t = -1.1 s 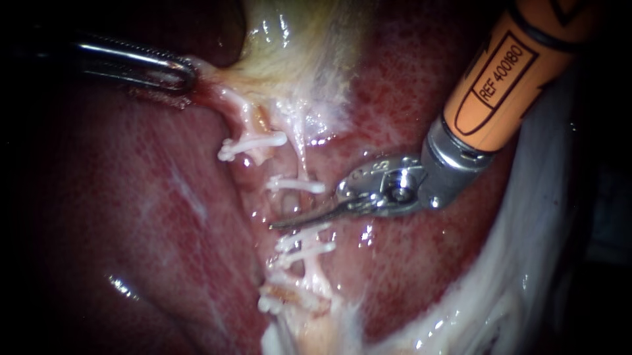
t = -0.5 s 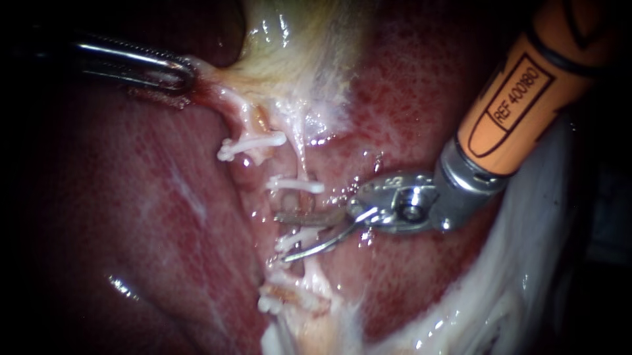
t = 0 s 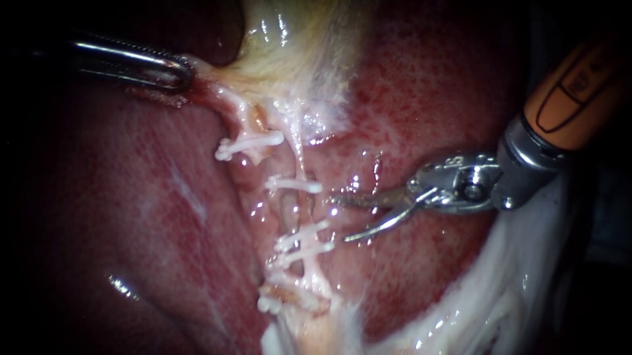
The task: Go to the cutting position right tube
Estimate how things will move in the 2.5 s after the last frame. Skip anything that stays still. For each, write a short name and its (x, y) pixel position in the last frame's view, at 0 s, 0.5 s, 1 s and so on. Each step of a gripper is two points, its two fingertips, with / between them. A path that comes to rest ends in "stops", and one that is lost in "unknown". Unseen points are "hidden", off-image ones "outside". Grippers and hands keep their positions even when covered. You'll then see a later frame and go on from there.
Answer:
thin tube with white clips: (303, 210) (302, 210) (300, 210) (295, 210) (289, 210) (286, 216)
right gripper: (329, 200)/(344, 240) (308, 204)/(320, 240) (288, 208)/(297, 241) (264, 207)/(272, 240) (238, 205)/(247, 237) (228, 210)/(236, 244)

